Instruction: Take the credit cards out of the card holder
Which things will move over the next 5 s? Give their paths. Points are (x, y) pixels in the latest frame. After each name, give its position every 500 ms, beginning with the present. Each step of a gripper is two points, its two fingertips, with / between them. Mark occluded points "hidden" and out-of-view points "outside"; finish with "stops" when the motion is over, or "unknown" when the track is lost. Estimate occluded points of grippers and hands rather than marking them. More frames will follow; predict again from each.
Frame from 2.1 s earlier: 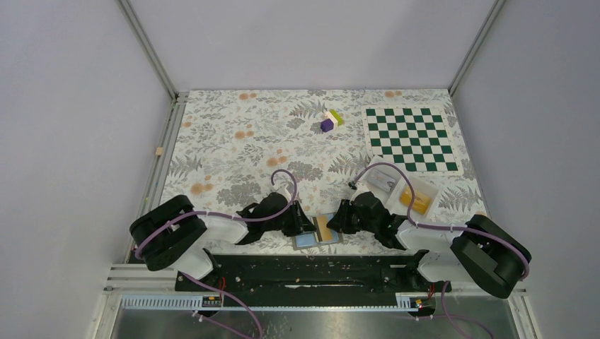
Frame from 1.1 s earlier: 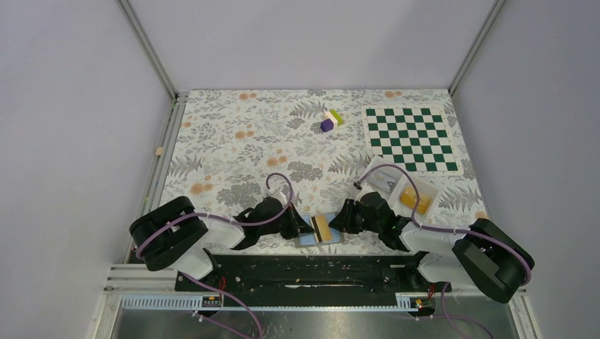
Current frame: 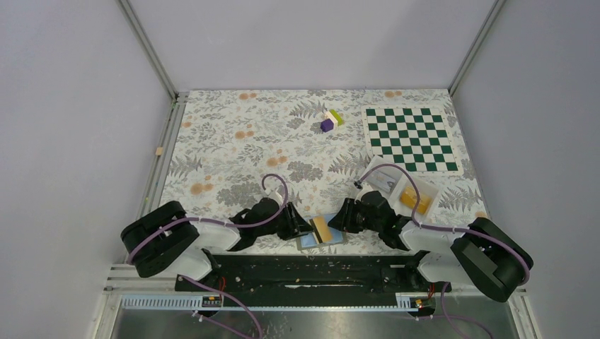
gold card with black stripe: (320, 229) (320, 229) (319, 229) (311, 228) (308, 228) (317, 228) (322, 218) (331, 206) (330, 201) (316, 201) (311, 201)
robot's left gripper: (308, 231)/(313, 229) (313, 229)/(317, 227) (314, 228)/(314, 228) (308, 227)/(308, 227) (302, 223)/(302, 223) (311, 225)/(311, 225) (304, 216)/(312, 219) (289, 199)/(298, 189) (296, 199)/(306, 187) (289, 197)/(299, 186) (291, 198)/(300, 191)
robot's right gripper: (329, 223)/(333, 224) (329, 223)/(333, 224) (328, 223)/(332, 223) (329, 223)/(333, 223) (324, 222)/(333, 220) (321, 226)/(326, 221) (321, 219)/(321, 219) (334, 197)/(334, 197) (320, 205)/(320, 205) (309, 207)/(309, 207) (306, 206)/(306, 206)

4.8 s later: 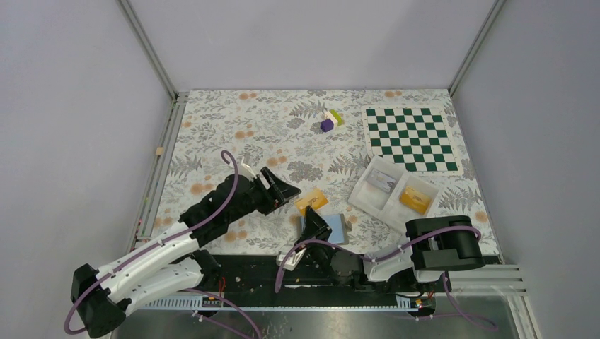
gold card with black stripe: (311, 201) (312, 201) (312, 202) (310, 201) (304, 196) (303, 197) (307, 203) (321, 196) (355, 172) (400, 175) (421, 182)
robot's left gripper: (288, 198)/(299, 190) (295, 200)/(300, 196) (299, 198)/(300, 198) (297, 193)/(297, 193) (281, 179)/(281, 179) (292, 193)/(292, 193) (296, 195)/(296, 195) (297, 195)/(298, 195) (284, 190)/(298, 193) (271, 195)/(289, 202) (272, 199)/(289, 207)
robot's right gripper: (306, 207)/(306, 207) (306, 206)/(306, 206) (307, 206)/(307, 206) (307, 212)/(313, 202) (324, 197)/(340, 184) (322, 203)/(330, 196) (319, 203)/(324, 200) (321, 199)/(321, 199) (362, 174)/(362, 174) (415, 171)/(415, 171) (427, 182)/(427, 182)

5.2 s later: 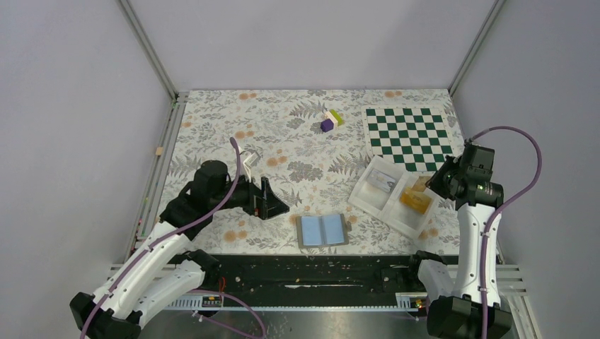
gold card with black stripe: (424, 184) (414, 195) (414, 195) (413, 197) (414, 199) stops
robot's right gripper: (428, 183)/(428, 183) (420, 189)/(420, 189) (420, 187)/(420, 187) (418, 190)/(418, 190) (417, 188)/(421, 191) (434, 184)/(436, 186) (410, 204)/(410, 204) (406, 206)/(406, 206) (411, 204)/(411, 204) (413, 203)/(413, 203) (419, 183)/(419, 183)

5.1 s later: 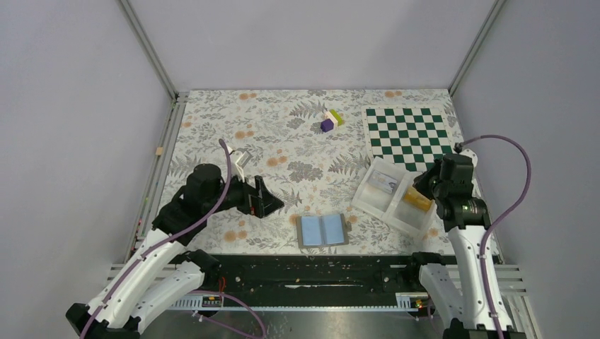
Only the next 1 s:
robot's left gripper: (264, 195)/(283, 202) (247, 177)/(269, 182) (237, 184)/(259, 186)
robot's right gripper: (416, 179)/(416, 179) (365, 192)/(379, 192) (370, 198)/(392, 197)

